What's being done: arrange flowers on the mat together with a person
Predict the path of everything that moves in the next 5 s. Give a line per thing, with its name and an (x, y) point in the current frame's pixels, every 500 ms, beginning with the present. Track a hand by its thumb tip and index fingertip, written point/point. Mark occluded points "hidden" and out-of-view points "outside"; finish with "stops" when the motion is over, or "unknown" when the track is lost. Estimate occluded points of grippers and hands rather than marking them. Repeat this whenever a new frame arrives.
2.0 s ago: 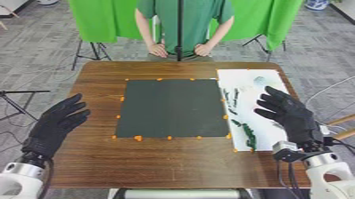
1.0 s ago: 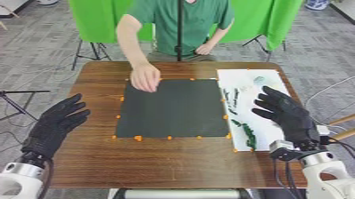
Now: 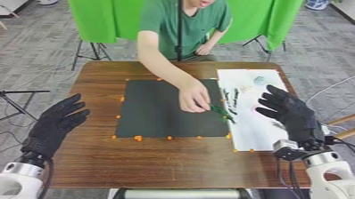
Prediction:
green fern leaf: (219, 112) (181, 117) (143, 122) stops
branched sprig with buds: (289, 129) hidden hidden hidden (289, 129) (289, 129) (289, 129) (289, 129) (294, 129) (288, 116) (268, 104)
right robot hand: (255, 109)/(258, 101) (252, 111)/(254, 102) (248, 112)/(251, 104) (254, 112)/(254, 105) (274, 111)/(271, 105) (297, 113)/(298, 107) (296, 126)/(314, 122) (288, 135)/(308, 128) (289, 134)/(302, 132) (283, 119)/(295, 117) (265, 105)/(275, 103)
human hand on the left: (204, 108)/(210, 108) (174, 111)/(175, 112) (143, 113)/(139, 116) (149, 84)/(143, 90) (156, 44)/(156, 51) (163, 45)/(166, 52) stops

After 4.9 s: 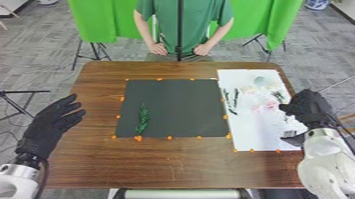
branched sprig with buds: (283, 106) (208, 96) (184, 117) (174, 117) (169, 117) stops
dark forked sprig: (231, 102) hidden (231, 102) (231, 102) (231, 102) (231, 102) (231, 102) hidden hidden (226, 103) (213, 107)
right robot hand: (279, 107)/(290, 105) (208, 98)/(215, 95) (181, 120)/(188, 114) (171, 120)/(176, 114) (167, 121)/(171, 114) (169, 115)/(171, 107) (176, 104)/(173, 96) (197, 94)/(190, 86) (229, 102)/(227, 93) (250, 109)/(251, 101) (254, 116)/(255, 107)
human hand on the left: (164, 46)/(167, 54) (164, 46)/(167, 54) (164, 46)/(167, 54) (164, 46)/(167, 54) (164, 46)/(167, 54) (164, 45)/(167, 53) (164, 43)/(166, 51) (164, 44)/(165, 53) (170, 62)/(169, 70) (179, 80)/(177, 87) (194, 96)/(191, 103)

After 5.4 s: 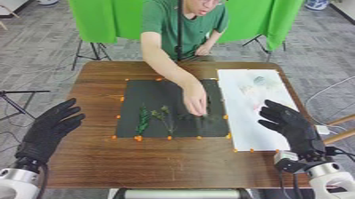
dark forked sprig: (204, 109) (200, 115) (197, 119) (197, 119) (197, 119) (197, 119) (197, 119) (197, 119) (197, 119) (197, 119) hidden
pale pink flower: (256, 108) (256, 108) (256, 108) (256, 108) (256, 108) (256, 108) (258, 109) (249, 108) (203, 104) (145, 100) (119, 108)
right robot hand: (258, 122)/(259, 113) (260, 116)/(261, 107) (261, 111)/(261, 100) (257, 109)/(255, 91) (257, 111)/(254, 97) (257, 113)/(255, 100) (257, 113)/(256, 104) (249, 111)/(247, 104) (205, 106)/(201, 99) (147, 101)/(142, 95) (121, 108)/(112, 101)
human hand on the left: (205, 109)/(201, 115) (199, 106)/(195, 110) (183, 91)/(179, 95) (139, 43)/(135, 50) outside outside outside outside outside outside outside
human hand on the right: (198, 48)/(195, 54) (198, 48)/(195, 54) (197, 50)/(194, 56) (195, 57)/(193, 62) outside outside outside outside outside outside outside

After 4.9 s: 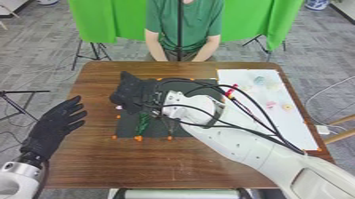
pale pink flower: (119, 107) (120, 111) (121, 115) (123, 117) (125, 118) (125, 124) (125, 131) stops
right robot hand: (120, 107)/(112, 101) (122, 111)/(113, 105) (123, 115)/(115, 109) (125, 117)/(116, 110) (128, 117)/(118, 109) (127, 117)/(117, 108) (126, 118)/(116, 106) (135, 85)/(123, 70) (234, 74)/(230, 60) (251, 106)/(250, 97) (261, 126)/(262, 119)

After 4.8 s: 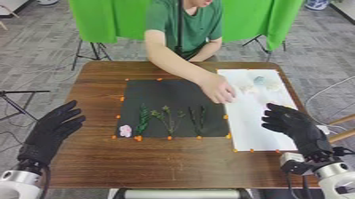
pink flower with dark centre: (271, 105) (265, 99) (212, 92) (144, 94) (143, 96) (142, 99) stops
cream flower with orange centre: (287, 107) (287, 107) (287, 107) (287, 107) (287, 107) (287, 107) (287, 107) (288, 107) (290, 107) (289, 107) (260, 105)
right robot hand: (262, 125)/(262, 118) (262, 127)/(262, 121) (261, 129)/(261, 122) (263, 124)/(262, 117) (273, 115)/(270, 105) (282, 105)/(279, 93) (287, 102)/(287, 88) (287, 110)/(285, 99) (288, 113)/(287, 103) (288, 111)/(287, 102) (261, 108)/(259, 100)
human hand on the left: (231, 99)/(236, 96) (260, 101)/(266, 96) (210, 90)/(212, 91) (144, 88)/(142, 95) outside outside outside outside outside outside outside

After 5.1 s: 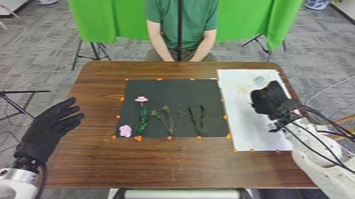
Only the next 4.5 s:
cream flower with orange centre: (253, 104) (185, 97) (151, 108) (153, 106) (155, 107) (157, 109) stops
right robot hand: (254, 107)/(252, 100) (189, 99)/(185, 91) (154, 108)/(148, 102) (155, 107)/(147, 100) (157, 106)/(148, 99) (159, 105)/(149, 98) (188, 97)/(179, 86) (238, 86)/(230, 73) (255, 113)/(255, 105) (253, 121)/(255, 116)
human hand on the left: outside outside outside outside outside outside outside (176, 58)/(175, 62) (173, 57)/(171, 62) (144, 49)/(141, 56)

